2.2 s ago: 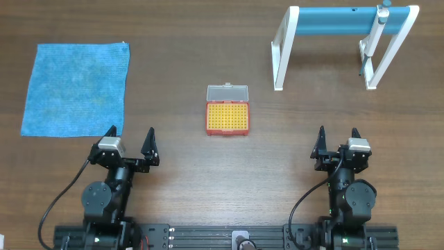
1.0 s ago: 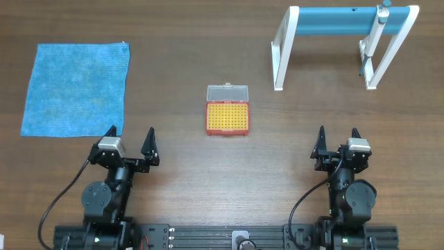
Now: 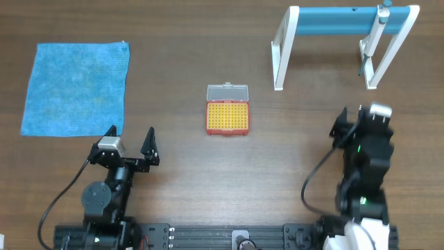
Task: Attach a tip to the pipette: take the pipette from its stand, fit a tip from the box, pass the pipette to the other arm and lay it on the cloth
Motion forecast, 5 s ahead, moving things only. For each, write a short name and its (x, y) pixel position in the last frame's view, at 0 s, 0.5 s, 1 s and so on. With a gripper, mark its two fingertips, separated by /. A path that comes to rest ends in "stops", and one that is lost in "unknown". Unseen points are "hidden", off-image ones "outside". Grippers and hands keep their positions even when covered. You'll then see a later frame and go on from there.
white and blue pipette: (375, 34) (375, 34) (375, 34) (378, 34) (358, 38) (274, 62) (250, 73) (225, 84) (222, 91) stops
right gripper: (346, 106)/(366, 106) (363, 49)/(385, 53) (361, 41)/(383, 46) (365, 41)/(377, 44) (345, 46)/(357, 48) (260, 74)/(271, 69) (240, 85)/(250, 80) (219, 96)/(229, 91) (216, 102)/(226, 98) (216, 101)/(226, 97) (215, 99)/(225, 95)

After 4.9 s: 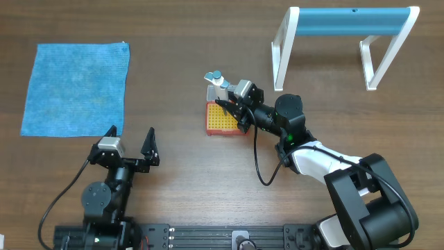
white and blue pipette: (221, 90) (220, 79) (219, 67) (214, 73) (209, 79) (204, 84) (199, 89) (147, 84) (95, 78) (88, 72) (99, 73)
yellow pipette tip: (226, 115) (226, 109) (225, 103) (220, 118) (214, 133) (209, 144) (205, 149) hidden hidden hidden (98, 118)
left gripper: (114, 126)/(152, 127) (114, 126)/(152, 127) (114, 126)/(152, 127) (135, 104)/(165, 114) (156, 81)/(178, 100) (180, 70)/(194, 90) (210, 76)/(214, 83) (150, 70)/(159, 75) (90, 64)/(104, 66) (81, 58)/(96, 59) (93, 61)/(106, 61)
right gripper: (215, 101)/(225, 97) (214, 91)/(224, 86) (213, 81)/(223, 76) (208, 90)/(216, 85) (204, 99)/(210, 94) (200, 106)/(204, 101) (196, 111)/(200, 106) (262, 122)/(284, 118) (328, 133)/(369, 130) (314, 126)/(352, 122) (300, 125)/(334, 119)

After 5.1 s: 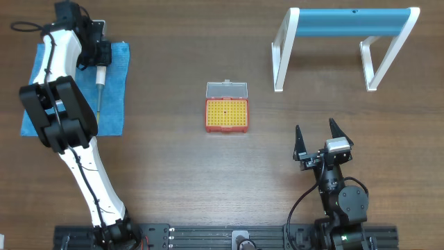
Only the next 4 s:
white and blue pipette: (101, 74) (104, 74) (107, 74) stops
left gripper: (95, 61)/(108, 62) (63, 72)/(94, 72) (32, 83)/(80, 82) (0, 94)/(65, 92) (90, 115)/(137, 119) (102, 122)/(144, 124) (106, 125)/(146, 126) stops
right gripper: (298, 124)/(331, 118) (296, 127)/(329, 121) (294, 130)/(327, 124) (293, 133)/(325, 126) (293, 133)/(325, 126) (293, 133)/(325, 126) (302, 130)/(334, 126) (314, 126)/(347, 126) (314, 126)/(347, 126)

